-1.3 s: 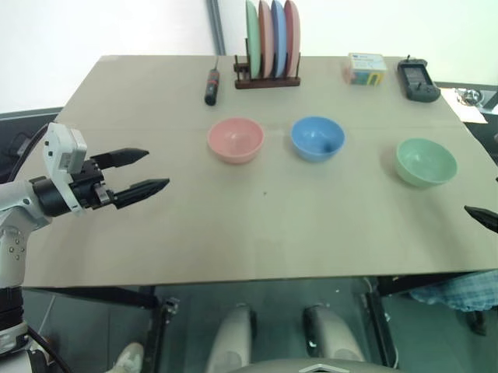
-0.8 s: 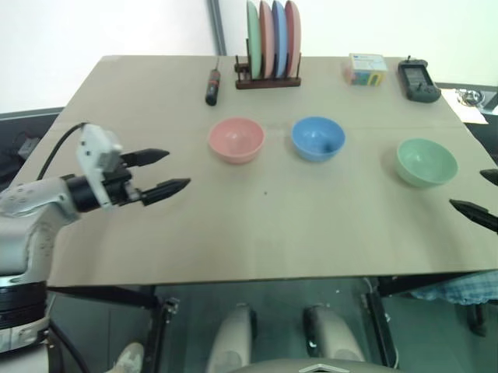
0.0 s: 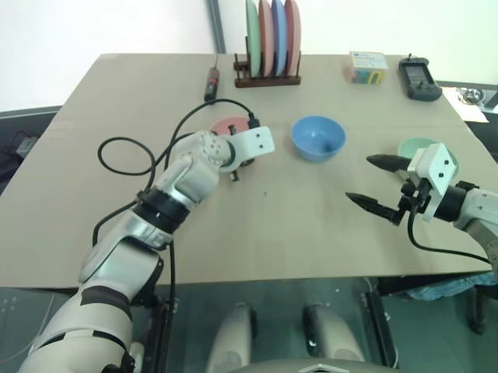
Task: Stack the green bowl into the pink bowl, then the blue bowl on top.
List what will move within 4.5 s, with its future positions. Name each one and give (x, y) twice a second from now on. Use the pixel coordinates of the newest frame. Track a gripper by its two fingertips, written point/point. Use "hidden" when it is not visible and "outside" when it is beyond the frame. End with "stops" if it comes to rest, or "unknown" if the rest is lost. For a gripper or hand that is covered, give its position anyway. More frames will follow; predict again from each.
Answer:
pink bowl: (236, 140) (260, 161) (286, 192) (278, 190) (274, 189) (273, 190) (272, 190) (272, 191) (266, 192) (261, 192)
green bowl: (427, 162) (428, 162) (424, 162) (422, 160) (422, 155) (353, 147) (287, 167) (273, 184) (266, 185) (261, 186)
blue bowl: (317, 138) (319, 138) (317, 138) (314, 138) (313, 138) (312, 138) (311, 138) (309, 137) (303, 135) (307, 130)
left gripper: (238, 145)/(248, 161) (264, 175)/(268, 188) (294, 196)/(298, 228) (273, 160)/(280, 197) (254, 151)/(266, 190) (224, 157)/(240, 193) (188, 178)/(199, 215) (177, 189)/(185, 229) (179, 191)/(189, 230) (177, 192)/(189, 231)
right gripper: (366, 159)/(345, 194) (385, 169)/(361, 201) (408, 180)/(380, 207) (413, 165)/(396, 188) (412, 157)/(402, 172) (345, 162)/(334, 172) (278, 176)/(270, 191) (311, 139)/(301, 168) (320, 125)/(311, 152) (308, 141)/(302, 156)

